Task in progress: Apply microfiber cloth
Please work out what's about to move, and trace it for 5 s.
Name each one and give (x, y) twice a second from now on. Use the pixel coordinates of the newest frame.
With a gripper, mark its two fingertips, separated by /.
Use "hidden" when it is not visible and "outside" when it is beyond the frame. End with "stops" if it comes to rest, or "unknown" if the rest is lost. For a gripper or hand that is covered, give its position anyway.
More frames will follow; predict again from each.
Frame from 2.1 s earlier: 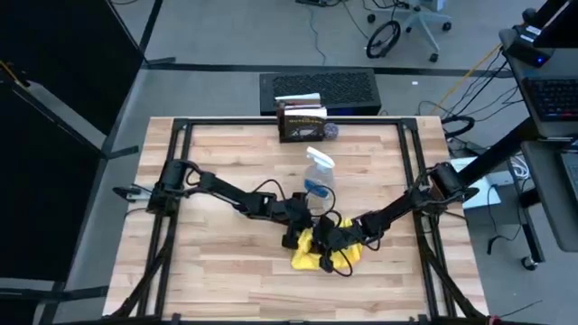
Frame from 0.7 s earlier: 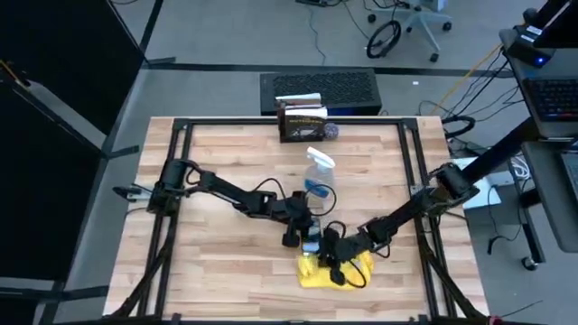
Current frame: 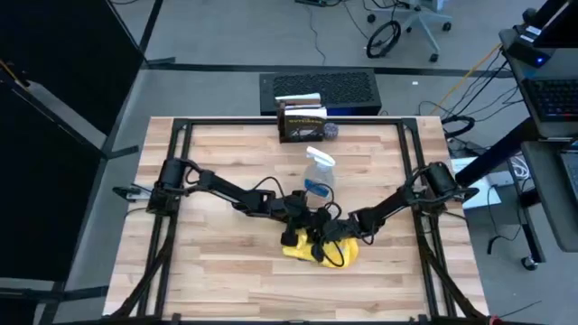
yellow microfiber cloth: (322, 247) (325, 251) (329, 255) (334, 257) (338, 246) (335, 244) (334, 255) (325, 249) (317, 242) (311, 246) (320, 249)
right gripper: (306, 240)/(306, 237) (310, 244)/(309, 240) (313, 248)/(312, 244) (319, 250)/(318, 246) (326, 241)/(325, 237) (322, 242)/(321, 238) (319, 253)/(318, 249) (313, 245)/(313, 241) (308, 238)/(307, 234) (303, 246)/(303, 242) (311, 247)/(310, 244)

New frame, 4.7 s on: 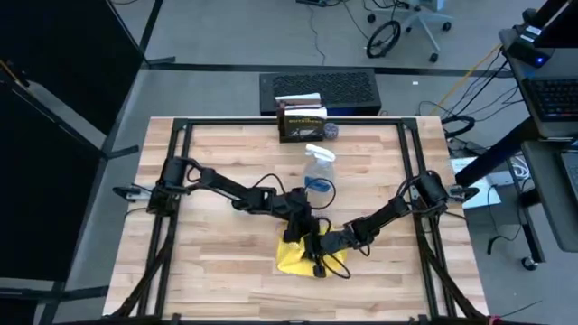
yellow microfiber cloth: (310, 251) (326, 248) (325, 261) (326, 268) (330, 255) (331, 245) (337, 241) (338, 238) (330, 240) (321, 241) (317, 241)
left gripper: (312, 221)/(313, 218) (313, 221)/(314, 218) (313, 221)/(314, 218) (314, 221)/(314, 218) (309, 221)/(309, 218) (303, 229)/(303, 226) (308, 230)/(308, 228) (310, 222)/(311, 219) stops
right gripper: (302, 253)/(301, 249) (317, 244)/(316, 240) (316, 254)/(315, 251) (319, 259)/(318, 256) (329, 243)/(329, 240) (328, 234)/(328, 230) (332, 230)/(332, 226) (340, 227)/(340, 223) (329, 228)/(329, 224) (317, 228)/(317, 225) (309, 228)/(309, 224)

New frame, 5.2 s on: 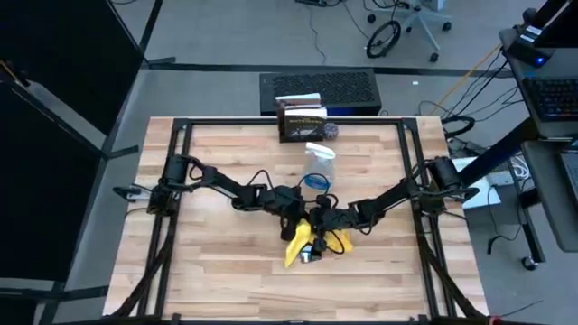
yellow microfiber cloth: (318, 241) (326, 254) (316, 245) (318, 249) (338, 264) (349, 244) (355, 214) (360, 217) (365, 220) (369, 223) (371, 222)
left gripper: (310, 223)/(312, 220) (312, 226)/(313, 223) (312, 226)/(313, 223) (312, 226)/(314, 223) (312, 226)/(314, 223) (312, 226)/(314, 223) (307, 213)/(308, 210) (314, 222)/(314, 219) (320, 231)/(321, 227) (327, 239)/(327, 236) (322, 243)/(323, 240)
right gripper: (308, 227)/(307, 224) (314, 240)/(312, 237) (310, 232)/(310, 228) (313, 235)/(312, 232) (329, 252)/(327, 248) (354, 237)/(352, 233) (361, 213)/(362, 209) (354, 218)/(356, 211) (347, 222)/(351, 212) (340, 227)/(345, 214) (334, 234)/(333, 223)

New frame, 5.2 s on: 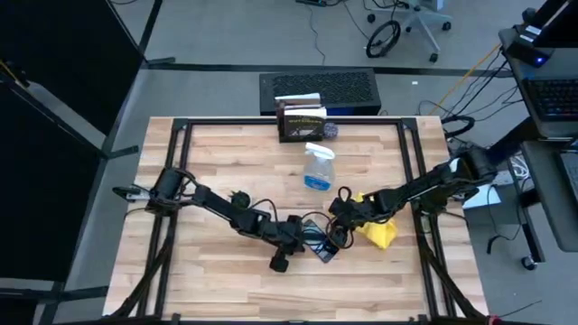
smartphone in pink case: (319, 241) (319, 242) (320, 242) (321, 240) (327, 221) (322, 224) (317, 228) stops
left gripper: (321, 245)/(322, 242) (320, 244)/(321, 240) (320, 242)/(320, 239) (316, 239)/(316, 236) (304, 232)/(304, 229) (304, 234)/(304, 230) (305, 235)/(305, 232) stops
right gripper: (332, 237)/(328, 227) (331, 239)/(326, 229) (330, 242)/(324, 233) (327, 245)/(321, 238) (324, 224)/(321, 217) (316, 229)/(314, 221) (309, 235)/(308, 225) (302, 239)/(302, 228) (311, 234)/(312, 219) (331, 230)/(333, 216) (338, 239)/(340, 224)

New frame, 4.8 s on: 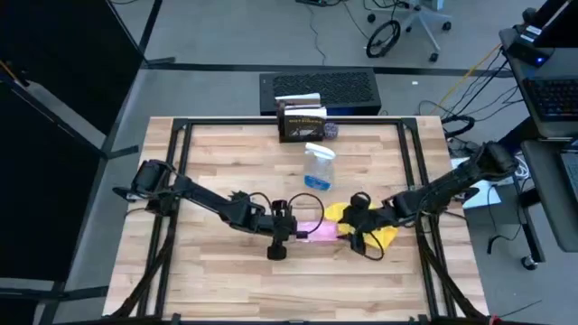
smartphone in pink case: (316, 231) (316, 231) (314, 232) (316, 232) (319, 230) (321, 229) (323, 228) (324, 227) (323, 227) (323, 226) (326, 207)
left gripper: (308, 237)/(308, 233) (308, 237)/(308, 233) (306, 239)/(307, 235) (307, 240)/(308, 236) (309, 239)/(311, 234) (311, 236)/(312, 231) (313, 233)/(313, 228) (314, 229)/(313, 225) (315, 230)/(314, 226) (304, 222)/(303, 211) (300, 216)/(298, 206)
right gripper: (337, 237)/(340, 223) (338, 240)/(340, 226) (334, 241)/(337, 226) (333, 240)/(335, 226) (329, 241)/(331, 226) (330, 240)/(331, 224) (332, 239)/(333, 222) (333, 237)/(334, 220) (331, 233)/(332, 227) (331, 231)/(333, 226) (331, 218)/(333, 214)

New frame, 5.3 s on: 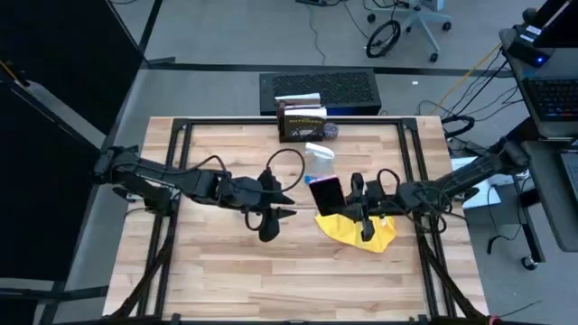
smartphone in pink case: (328, 196) (327, 190) (327, 191) (327, 198) (324, 198) (328, 180) (315, 179) (303, 187) (293, 208) (289, 214) (285, 240)
left gripper: (297, 212)/(295, 202) (297, 212)/(295, 202) (297, 212)/(295, 202) (297, 212)/(295, 202) (297, 212)/(295, 202) (302, 207)/(300, 197) (301, 207)/(298, 197) (293, 208)/(290, 197) (292, 213)/(290, 200) (292, 214)/(290, 207) (284, 242)/(286, 237)
right gripper: (331, 210)/(333, 207) (333, 207)/(334, 203) (332, 207)/(333, 204) (328, 209)/(330, 206) (326, 208)/(328, 204) (332, 187)/(334, 184) (323, 186)/(325, 181) (312, 194)/(315, 189) (301, 215)/(305, 209) (297, 222)/(303, 214) (315, 243)/(313, 227)

